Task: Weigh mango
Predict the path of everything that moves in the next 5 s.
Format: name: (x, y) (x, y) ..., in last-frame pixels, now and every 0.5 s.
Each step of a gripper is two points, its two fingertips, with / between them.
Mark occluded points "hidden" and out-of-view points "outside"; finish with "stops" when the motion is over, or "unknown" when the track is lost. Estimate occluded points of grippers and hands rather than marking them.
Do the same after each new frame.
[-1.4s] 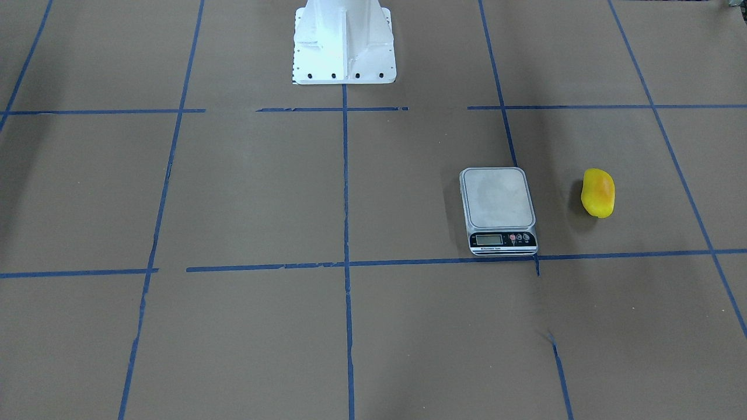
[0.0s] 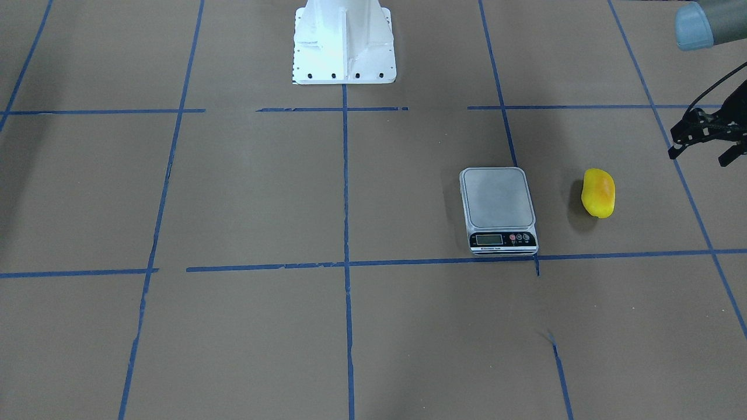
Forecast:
yellow mango: (598, 192) (598, 192) (598, 192) (598, 192) (598, 192) (598, 185) (600, 167) (572, 176) (532, 196) (510, 207) (509, 206)
robot's left gripper: (717, 165)/(671, 157) (658, 178)/(617, 168) (622, 189)/(585, 179) (618, 196)/(581, 187) (611, 200)/(576, 192) (599, 193)/(574, 186) (608, 166)/(579, 160) (561, 184)/(534, 181) (521, 199)/(496, 196) (528, 200)/(490, 196) (556, 200)/(514, 192)

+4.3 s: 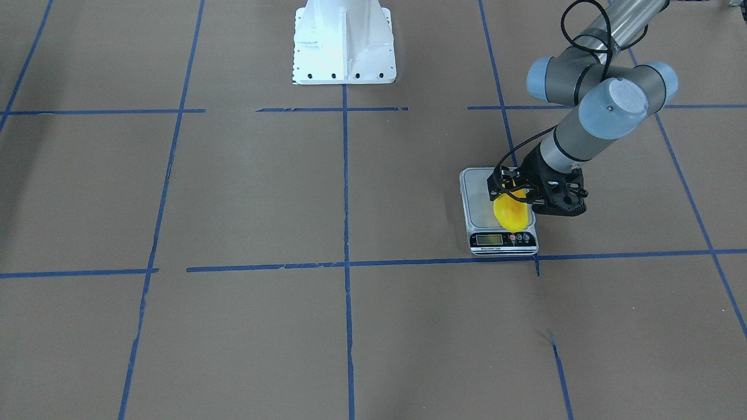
robot's left gripper: (522, 200)/(493, 197) (534, 199)/(494, 193) (620, 201)/(571, 188) outside/(714, 180) outside outside outside outside outside stops

